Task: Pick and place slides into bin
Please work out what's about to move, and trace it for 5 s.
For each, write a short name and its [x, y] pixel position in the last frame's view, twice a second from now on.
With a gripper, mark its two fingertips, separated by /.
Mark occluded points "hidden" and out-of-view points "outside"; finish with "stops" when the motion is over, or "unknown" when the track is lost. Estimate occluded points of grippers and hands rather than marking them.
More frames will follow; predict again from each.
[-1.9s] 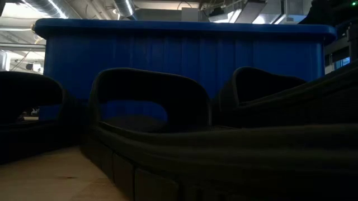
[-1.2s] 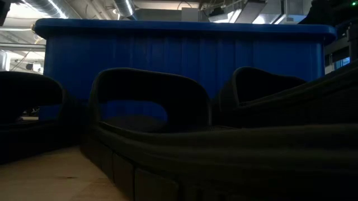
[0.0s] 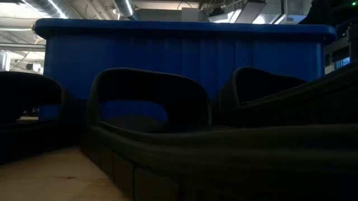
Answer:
left gripper: outside outside outside outside [137, 59]/[148, 59] [141, 76]/[152, 76] [143, 87]/[154, 87] [143, 88]/[154, 88] [141, 89]/[153, 89] [140, 90]/[152, 90] [135, 90]/[156, 90]

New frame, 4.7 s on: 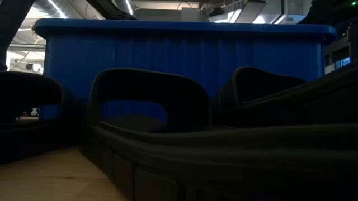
left gripper: [139, 90]/[152, 90] [133, 90]/[157, 90] [130, 90]/[160, 90] [130, 90]/[160, 90] [130, 87]/[160, 87] [128, 67]/[159, 67] [124, 39]/[149, 42] [120, 18]/[137, 25] outside outside [17, 59]/[48, 53]

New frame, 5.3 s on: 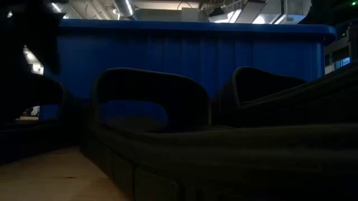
black slide sandal: [29, 120] [29, 120] [29, 120] [30, 119] [29, 98] [27, 70] hidden [156, 2] [158, 14] hidden hidden
left gripper: [23, 79]/[57, 74] [17, 88]/[55, 83] [28, 95]/[66, 87] [38, 105]/[65, 99] [41, 88]/[58, 82] [36, 56]/[53, 50] outside outside outside outside [145, 64]/[156, 64]

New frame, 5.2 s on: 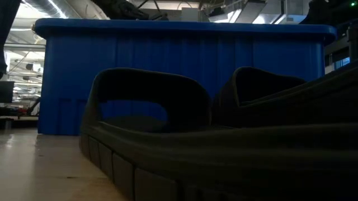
left gripper: [145, 64]/[156, 64] [140, 82]/[151, 82] [136, 93]/[146, 93] [134, 98]/[144, 98] [133, 99]/[143, 99] [133, 99]/[143, 99] [133, 99]/[143, 99] [135, 99]/[145, 99] [136, 99]/[146, 99] [135, 99]/[145, 99] [133, 99]/[143, 99]

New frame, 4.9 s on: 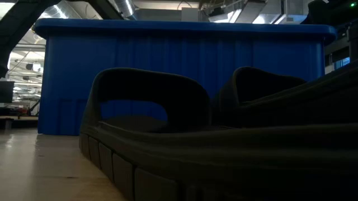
blue plastic bin: [183, 78] [183, 78] [183, 78] [183, 78] [183, 78] [183, 78] [180, 77] [169, 75] stops
left gripper: [133, 99]/[143, 99] [133, 99]/[143, 99] [139, 98]/[149, 98] [144, 96]/[154, 96] [147, 95]/[157, 95] [147, 96]/[157, 96] [147, 96]/[157, 96] [150, 93]/[161, 93] [156, 89]/[168, 89] [154, 88]/[172, 88] [150, 88]/[173, 88]

